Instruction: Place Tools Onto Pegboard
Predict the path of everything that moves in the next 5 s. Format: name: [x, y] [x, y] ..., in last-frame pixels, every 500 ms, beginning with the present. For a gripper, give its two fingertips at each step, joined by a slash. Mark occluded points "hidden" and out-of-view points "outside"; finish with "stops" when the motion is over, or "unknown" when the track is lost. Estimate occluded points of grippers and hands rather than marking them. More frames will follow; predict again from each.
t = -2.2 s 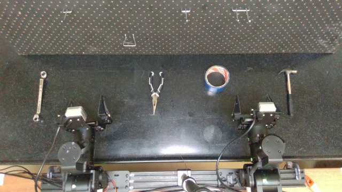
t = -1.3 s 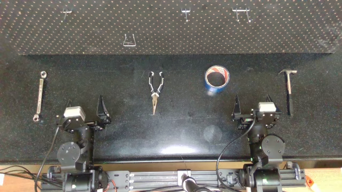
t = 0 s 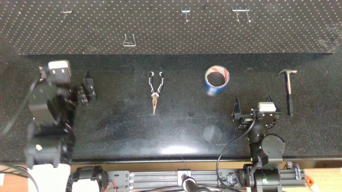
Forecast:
robot's left gripper: [54, 76]/[87, 73] outside/[31, 107] outside/[13, 143] outside/[28, 123] [13, 108]/[40, 108] [23, 89]/[48, 89] [27, 93]/[51, 91] [27, 97]/[51, 95] [31, 97]/[48, 97] [37, 97]/[42, 97] [38, 97]/[41, 97]

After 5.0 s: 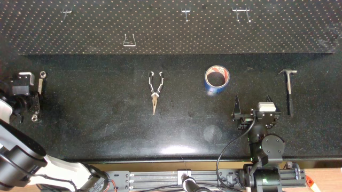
silver box-end wrench: [39, 96] [38, 96] [38, 96] [38, 96] [31, 92] [29, 78] [48, 64] [50, 65] [54, 58] [60, 52] [60, 48]
robot's left gripper: [38, 97]/[41, 97] [38, 97]/[40, 97] [38, 97]/[40, 97] [39, 98]/[40, 98] [39, 98]/[40, 98] [18, 78]/[19, 78] [47, 67]/[48, 67] [61, 74]/[63, 74] [55, 62]/[57, 62] [63, 58]/[64, 58] [61, 53]/[62, 53]

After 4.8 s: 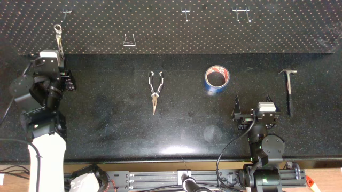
silver box-end wrench: [61, 51] [61, 46] [67, 48] [67, 47] [65, 46] [61, 47] [61, 46] [61, 45] [62, 43] [76, 32] [77, 31]
robot's left gripper: [63, 57]/[65, 58] [62, 52]/[63, 52] [68, 55]/[70, 55] [70, 54]/[71, 54] [69, 57]/[70, 58] [63, 54]/[64, 55] [63, 53]/[64, 53] [62, 52]/[63, 52] [63, 50]/[64, 50] [54, 51]/[83, 55] [50, 65]/[82, 70]

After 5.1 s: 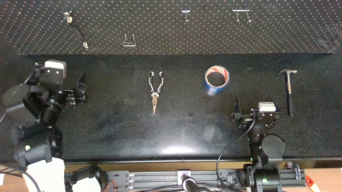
robot's left gripper: [51, 69]/[84, 74] [55, 72]/[86, 75] [97, 79]/[125, 75] [136, 104]/[160, 99] [137, 94]/[163, 94] [137, 83]/[161, 81] [144, 79]/[169, 79] [145, 82]/[170, 85] [145, 82]/[170, 80] [145, 84]/[169, 82] [143, 84]/[168, 82]

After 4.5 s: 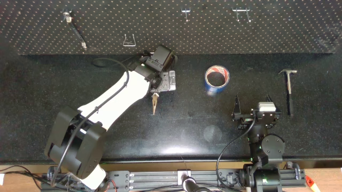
robot's left gripper: [145, 84]/[169, 82] [143, 84]/[168, 82] [144, 85]/[169, 83] [145, 84]/[169, 84] [144, 83]/[168, 83] [144, 82]/[168, 82] [145, 82]/[167, 82] [147, 84]/[166, 83] [153, 83]/[161, 83] stops

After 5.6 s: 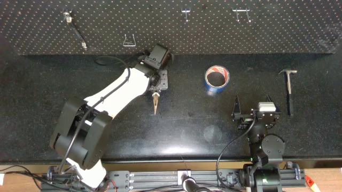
black and white needle-nose pliers: [157, 91] [155, 89] [147, 84] [123, 65] [114, 40] [110, 35] [112, 33] [114, 32] [115, 32] [114, 31] [117, 33]
robot's left gripper: [152, 83]/[162, 83] [152, 80]/[162, 80] [142, 80]/[154, 80] [112, 46]/[128, 47] [109, 36]/[123, 35] [107, 25]/[122, 24] [105, 22]/[120, 20] [109, 21]/[123, 20] [112, 24]/[126, 22] [110, 21]/[124, 19] [113, 22]/[126, 21]

